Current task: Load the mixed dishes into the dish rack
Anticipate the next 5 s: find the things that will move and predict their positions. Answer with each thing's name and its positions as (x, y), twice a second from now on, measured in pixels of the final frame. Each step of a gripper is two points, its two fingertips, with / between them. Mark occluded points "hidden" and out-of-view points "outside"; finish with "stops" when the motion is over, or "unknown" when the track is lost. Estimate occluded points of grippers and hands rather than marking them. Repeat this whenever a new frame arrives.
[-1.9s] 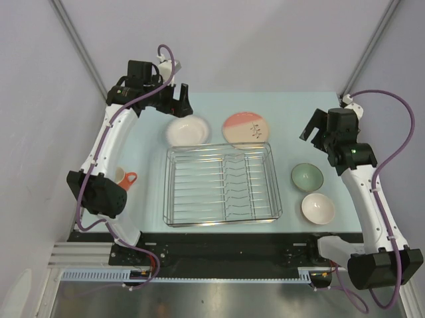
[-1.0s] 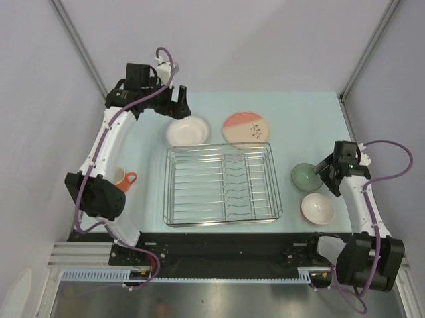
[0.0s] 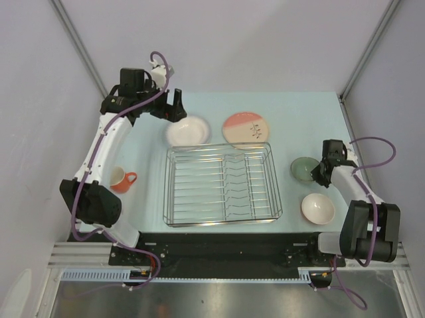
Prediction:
green bowl: (306, 170) hidden hidden hidden (258, 168) stops
orange bowl with white inside: (318, 209) (318, 209) (318, 209) (318, 209) (318, 209) (318, 209) (318, 209) (318, 209) (317, 207) (313, 197) (318, 195)
robot's left gripper: (167, 107)/(186, 114) (167, 112)/(185, 119) (164, 114)/(183, 121) (161, 114)/(180, 121) (159, 115)/(178, 122) stops
robot's right gripper: (316, 180)/(317, 180) (297, 138)/(298, 138) (274, 151)/(275, 151) (270, 157)/(271, 157) (262, 162)/(270, 160) (278, 148)/(301, 154) (311, 182)/(331, 200) (300, 192)/(314, 205) (296, 190)/(309, 202) (292, 174)/(304, 186) (283, 153)/(295, 164)

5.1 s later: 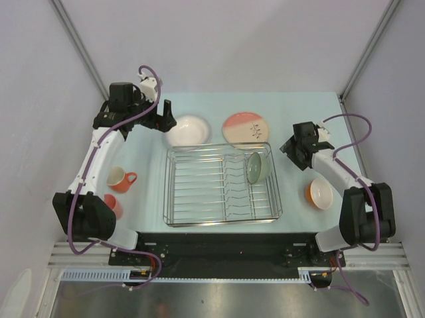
orange bowl with white inside: (319, 194) (320, 201) (317, 209) (318, 209) (310, 184) (298, 167) (295, 162) (294, 162) (294, 162) (292, 164) (288, 165)
robot's right gripper: (284, 151)/(296, 162) (301, 153)/(315, 167) (307, 180)/(322, 194) (305, 200)/(306, 200) (299, 177)/(300, 177) (282, 153)/(290, 159) (283, 141)/(300, 153) (300, 167)/(316, 180) (299, 170)/(311, 179) (305, 171)/(305, 171) (301, 171)/(302, 172)

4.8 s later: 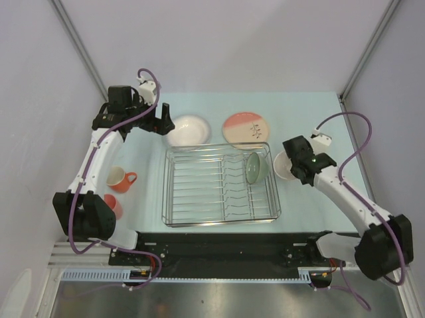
orange bowl with white inside: (288, 165) hidden hidden (260, 195) (262, 200) (258, 205) stops
robot's left gripper: (155, 119)/(174, 126) (155, 120)/(173, 126) (154, 120)/(173, 127) (154, 122)/(173, 129) (155, 127)/(174, 133) (156, 127)/(174, 133) (155, 126)/(174, 133) (153, 117)/(172, 122) (149, 117)/(167, 121) (154, 130)/(171, 132) (162, 141)/(177, 142)
robot's right gripper: (303, 171)/(304, 171) (289, 172)/(291, 172) (282, 177)/(283, 177) (279, 189)/(280, 189) (274, 191)/(275, 191) (251, 203)/(271, 191) (231, 141)/(260, 138) (217, 92)/(235, 93) (207, 110)/(220, 112) (203, 126)/(215, 129) (198, 131)/(209, 134)

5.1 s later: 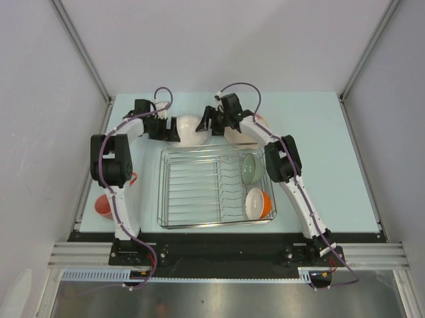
white plate: (188, 132) (188, 131) (190, 130) (207, 122) (219, 111) (229, 115) (237, 127) (241, 139) (238, 143) (232, 145) (232, 146)
robot's left gripper: (166, 139)/(180, 140) (168, 137)/(183, 139) (164, 140)/(178, 139) (168, 148)/(180, 147) (164, 149)/(178, 149) stops
robot's right gripper: (196, 132)/(206, 135) (201, 134)/(202, 135) (201, 134)/(203, 134) (224, 121)/(226, 121) (228, 105)/(230, 104) (246, 104)/(248, 102) (246, 115)/(247, 112) (248, 125)/(248, 123) (245, 129)/(245, 127) (236, 133)/(237, 130) (237, 135)/(238, 132)

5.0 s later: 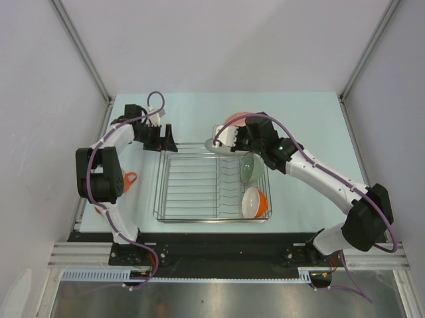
green bowl: (252, 168) (251, 170) (250, 171) (250, 172) (250, 174) (250, 175) (250, 173) (250, 174) (249, 177) (250, 180) (250, 181)
orange bowl with white inside: (254, 203) (252, 204) (251, 206) (250, 206) (248, 209) (247, 209) (248, 204) (248, 205) (247, 209) stops
white plate: (232, 146) (232, 146) (232, 146) (233, 146) (231, 150) (228, 152) (226, 151) (226, 151) (228, 155) (231, 157) (231, 157)
robot's right gripper: (237, 135)/(238, 132) (239, 133)/(239, 131) (235, 134)/(236, 132) (239, 135)/(239, 133) (236, 139)/(236, 137) (232, 145)/(233, 143) (228, 147)/(228, 144) (231, 147)/(231, 144) (233, 157)/(235, 149) (237, 176)/(244, 154) (261, 158)/(278, 141)

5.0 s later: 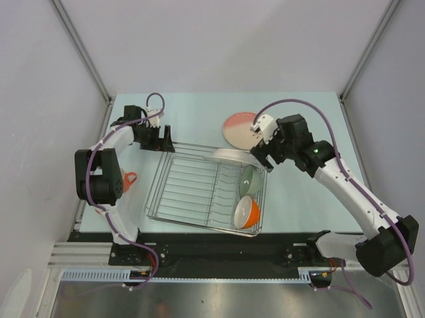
green bowl: (250, 181) (250, 181) (252, 178) (253, 172) stops
orange bowl with white inside: (246, 212) (246, 212) (248, 210) (251, 203) (253, 199) stops
white plate: (231, 157) (232, 158) (232, 155) (232, 150) stops
pink and cream plate: (246, 130) (246, 130) (246, 130) (246, 130) (246, 130) (246, 130) (246, 130) (243, 130) (239, 129) (236, 128) (235, 130)
wire dish rack: (208, 188) (208, 188) (209, 186) (211, 182) stops
robot's left gripper: (159, 150)/(174, 151) (158, 150)/(174, 151) (158, 150)/(174, 151) (170, 155)/(185, 159) (169, 139)/(184, 144) (186, 103)/(201, 106) (205, 124)/(218, 125) (216, 128)/(229, 128) stops
robot's right gripper: (260, 160)/(276, 142) (262, 157)/(281, 147) (265, 159)/(285, 150) (259, 148)/(279, 141) (269, 121)/(288, 122) (267, 124)/(281, 133) (260, 121)/(273, 130) (254, 120)/(267, 130) (249, 121)/(261, 131) (248, 118)/(257, 129) (247, 129)/(250, 135)

